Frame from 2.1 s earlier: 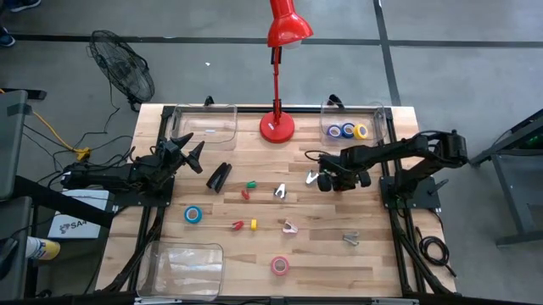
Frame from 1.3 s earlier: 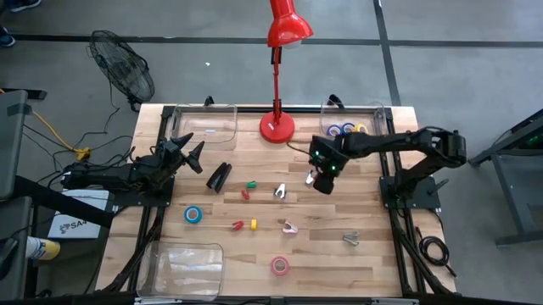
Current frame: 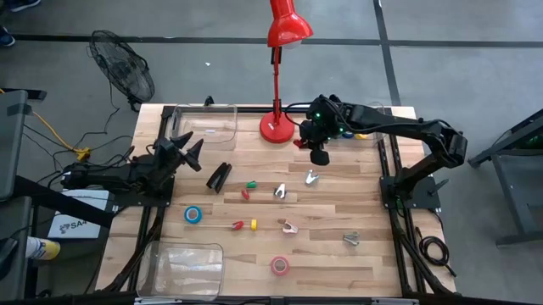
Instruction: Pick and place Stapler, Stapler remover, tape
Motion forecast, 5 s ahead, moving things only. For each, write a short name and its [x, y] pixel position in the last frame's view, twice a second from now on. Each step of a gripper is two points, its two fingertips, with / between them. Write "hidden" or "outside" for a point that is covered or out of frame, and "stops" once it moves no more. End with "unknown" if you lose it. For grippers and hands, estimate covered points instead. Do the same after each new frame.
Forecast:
red staple remover: [300, 143] [296, 141] [292, 140] [287, 137] [280, 131] [275, 126] stops
robot's left gripper: [194, 133]/[203, 140] [190, 131]/[197, 133] [202, 137]/[205, 142] [214, 128]/[220, 137] [253, 111]/[258, 123] [272, 116]/[274, 128] [273, 116]/[275, 128] [276, 115]/[277, 125] [277, 118]/[277, 125] [277, 122]/[277, 125] [277, 123]/[277, 126]
robot's right gripper: [299, 147]/[299, 144] [299, 146]/[299, 143] [297, 145]/[297, 142] [285, 140]/[285, 137] [276, 133]/[275, 130] [275, 132]/[275, 129] stops

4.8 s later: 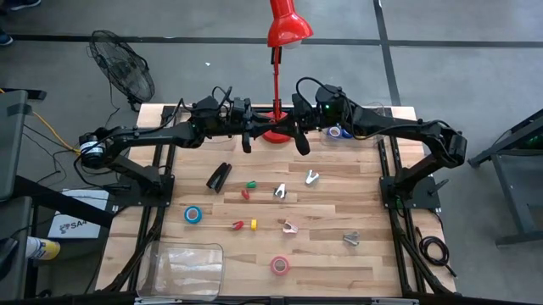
red staple remover: [271, 125] [272, 125] [258, 119] hidden hidden hidden [216, 139] stops
robot's left gripper: [277, 123]/[277, 125] [277, 123]/[277, 126] [264, 114]/[266, 116] [230, 113]/[233, 114] [212, 125]/[215, 126] [214, 131]/[218, 132] [216, 132]/[223, 134] [234, 126]/[238, 131] [237, 129]/[241, 135] [238, 131]/[241, 136] [240, 134]/[243, 140]
robot's right gripper: [272, 128]/[272, 125] [274, 133]/[274, 126] [285, 137]/[288, 127] [290, 135]/[293, 125] [292, 133]/[296, 123] [291, 133]/[296, 123] [293, 134]/[298, 125] [296, 137]/[300, 128] [315, 156]/[318, 146] [339, 190]/[342, 180] [354, 221]/[357, 209]

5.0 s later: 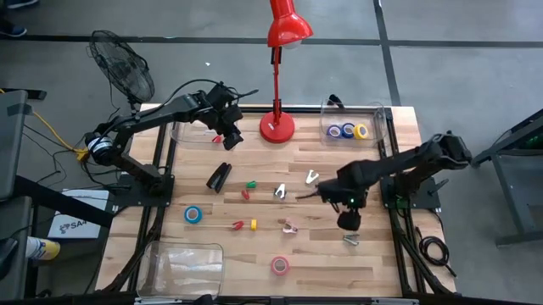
grey-green staple remover: [351, 239] hidden hidden hidden hidden hidden hidden [304, 167] [295, 134] [289, 114] [287, 113]
robot's left gripper: [240, 134]/[243, 140] [241, 134]/[243, 140] [241, 133]/[243, 140] [241, 133]/[243, 140] [241, 133]/[243, 140] [240, 134]/[242, 140] [244, 134]/[245, 141] [262, 126]/[261, 132] [278, 110]/[278, 118] [282, 107]/[284, 119] [282, 102]/[286, 115]
robot's right gripper: [354, 221]/[357, 209] [349, 240]/[351, 224] [350, 247]/[352, 230] [353, 249]/[356, 232] [355, 246]/[356, 236] [351, 243]/[352, 238] [326, 215]/[327, 210] [301, 169]/[303, 165] [289, 138]/[290, 133] [285, 121]/[286, 116] [283, 120]/[283, 115]

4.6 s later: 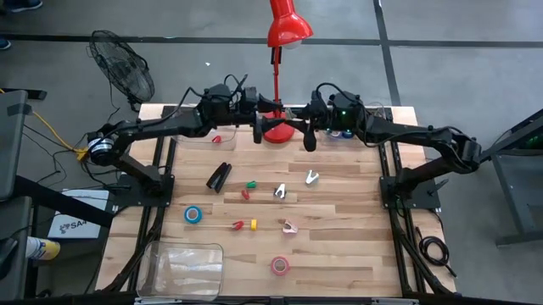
grey-green staple remover: [289, 114] [286, 113] [283, 113] [281, 113] [280, 113] [275, 114] [251, 123] hidden hidden hidden hidden
robot's left gripper: [283, 105]/[286, 118] [283, 102]/[286, 116] [284, 103]/[286, 116] [284, 110]/[285, 115] [284, 111]/[285, 115] [280, 111]/[281, 115] [250, 115]/[252, 118] [234, 145]/[237, 148] [221, 192]/[223, 195] [204, 234]/[206, 237] [204, 257]/[206, 261]
robot's right gripper: [284, 121]/[285, 116] [281, 120]/[282, 114] [277, 120]/[278, 115] [276, 120]/[276, 115] [276, 121]/[276, 114] [282, 128]/[284, 116] [295, 128]/[298, 116] [298, 124]/[302, 113] [300, 127]/[304, 115] stops

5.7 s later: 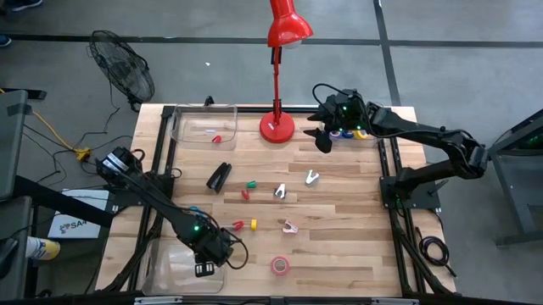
robot's left gripper: [207, 251]/[207, 257] [206, 248]/[206, 255] [206, 252]/[207, 264] [199, 251]/[201, 265] [204, 216]/[209, 229] [224, 184]/[230, 196] [241, 155]/[247, 167] [259, 134]/[263, 145] [266, 143]/[269, 153] [266, 149]/[268, 159] [265, 143]/[266, 152]
robot's right gripper: [303, 131]/[307, 120] [304, 132]/[307, 120] [304, 132]/[307, 120] [304, 132]/[307, 121] [305, 136]/[308, 124] [309, 141]/[311, 129] [311, 143]/[311, 130] [315, 160]/[310, 149] [315, 169]/[307, 162] [315, 171]/[305, 162] [316, 179]/[304, 169]

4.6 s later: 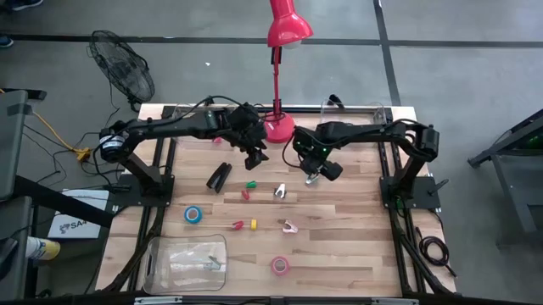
robot's left gripper: [266, 148]/[268, 158] [264, 142]/[266, 151] [264, 141]/[265, 150] [263, 140]/[265, 150] [263, 140]/[265, 149] [263, 140]/[265, 149] [263, 140]/[265, 149] [263, 140]/[265, 149] [263, 140]/[265, 149] [263, 140]/[266, 149] [269, 135]/[271, 144]
robot's right gripper: [316, 173]/[305, 164] [317, 180]/[305, 170] [319, 179]/[307, 170] [317, 178]/[308, 171] [315, 176]/[310, 172] [314, 176]/[310, 173] [313, 180]/[306, 175] [312, 180]/[307, 175] [312, 178]/[309, 175] [312, 173]/[309, 169] [310, 165]/[308, 161]

